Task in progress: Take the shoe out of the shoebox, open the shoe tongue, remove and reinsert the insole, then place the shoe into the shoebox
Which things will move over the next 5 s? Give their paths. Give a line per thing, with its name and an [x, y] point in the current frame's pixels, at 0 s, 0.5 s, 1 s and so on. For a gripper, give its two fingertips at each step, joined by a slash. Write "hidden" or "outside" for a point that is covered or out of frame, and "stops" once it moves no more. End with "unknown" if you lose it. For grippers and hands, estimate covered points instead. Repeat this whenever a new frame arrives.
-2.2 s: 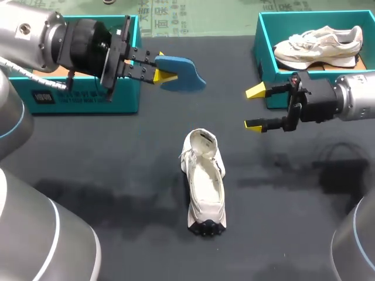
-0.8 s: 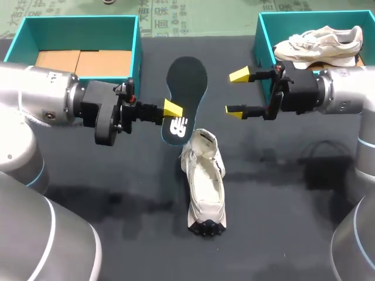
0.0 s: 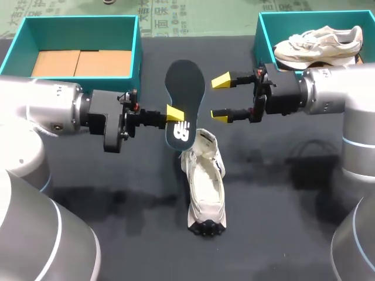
black and blue insole: [184, 104] [191, 103] [193, 106] [194, 107] [194, 105] [195, 104] [198, 110] stops
robot's left gripper: [184, 117]/[183, 118] [193, 116]/[192, 117] [196, 118]/[195, 119] [196, 118]/[196, 120] [196, 118]/[196, 120] [194, 113]/[192, 122] [167, 88]/[156, 115] [159, 69]/[144, 98] [166, 40]/[141, 67] [194, 29]/[159, 49] [208, 39]/[167, 45]
robot's right gripper: [212, 84]/[212, 111] [201, 90]/[201, 114] [198, 92]/[199, 107] [198, 95]/[198, 106] [197, 100]/[197, 102] [198, 100]/[198, 103] [200, 108]/[200, 111] stops

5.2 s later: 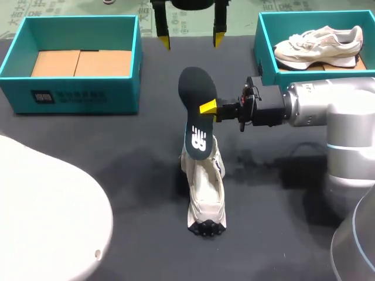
robot's left gripper: [213, 43]/[171, 46] [222, 44]/[182, 45] [203, 45]/[162, 52] [179, 47]/[142, 63] [174, 45]/[147, 69] [163, 57]/[147, 85] [156, 67]/[147, 95] [151, 75]/[146, 102] [169, 85]/[166, 114] [182, 91]/[180, 113] [195, 94]/[193, 106]

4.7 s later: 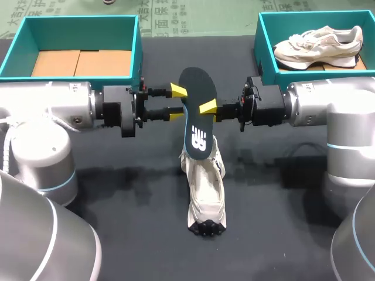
black and blue insole: [198, 111] [198, 111] [198, 111] [196, 112] [194, 113] [184, 120] [172, 128] [163, 139] [166, 158] [169, 178] [167, 175]
robot's left gripper: [187, 93]/[185, 109] [199, 94]/[197, 105] [202, 97]/[201, 102] [203, 99]/[203, 101] [201, 100]/[201, 101] [184, 104]/[183, 105] [176, 120]/[176, 122] [171, 123]/[170, 125] [178, 155]/[178, 157] [175, 167]/[175, 170] [178, 171]/[178, 173]
robot's right gripper: [200, 109]/[200, 111] [200, 109]/[200, 111] [200, 109]/[200, 111] [200, 109]/[200, 111] [205, 102]/[205, 113] [222, 92]/[227, 112] [222, 107]/[230, 117] [219, 113]/[229, 114] [236, 153]/[243, 143] [231, 166]/[241, 152] [239, 188]/[245, 169]

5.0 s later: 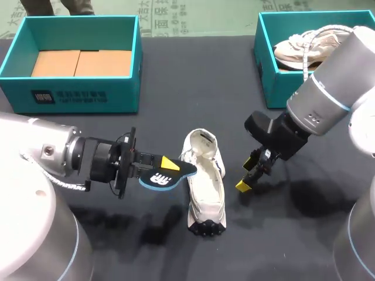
black and blue insole: [167, 175] [178, 174] [189, 179] [192, 183] [192, 187] [193, 191] [194, 192] [199, 191] [205, 189] [207, 187] [207, 186]
robot's left gripper: [178, 171]/[178, 173] [193, 174]/[192, 177] [202, 181]/[201, 184] [206, 182]/[206, 185] [205, 187]/[205, 189] [207, 190]/[207, 192] [207, 192]/[207, 194] [211, 192]/[211, 194] [214, 190]/[214, 192] stops
robot's right gripper: [239, 188]/[245, 169] [237, 199]/[242, 176] [237, 205]/[239, 178] [233, 210]/[236, 181] [234, 212]/[236, 182] [238, 210]/[237, 180] [235, 210]/[235, 180] stops

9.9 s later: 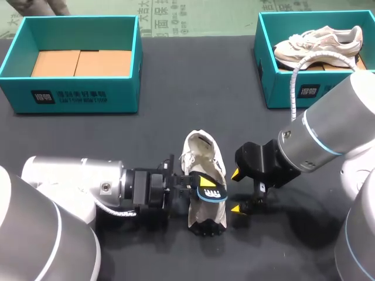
black and blue insole: [209, 185] [207, 180] [208, 178] [208, 176] stops

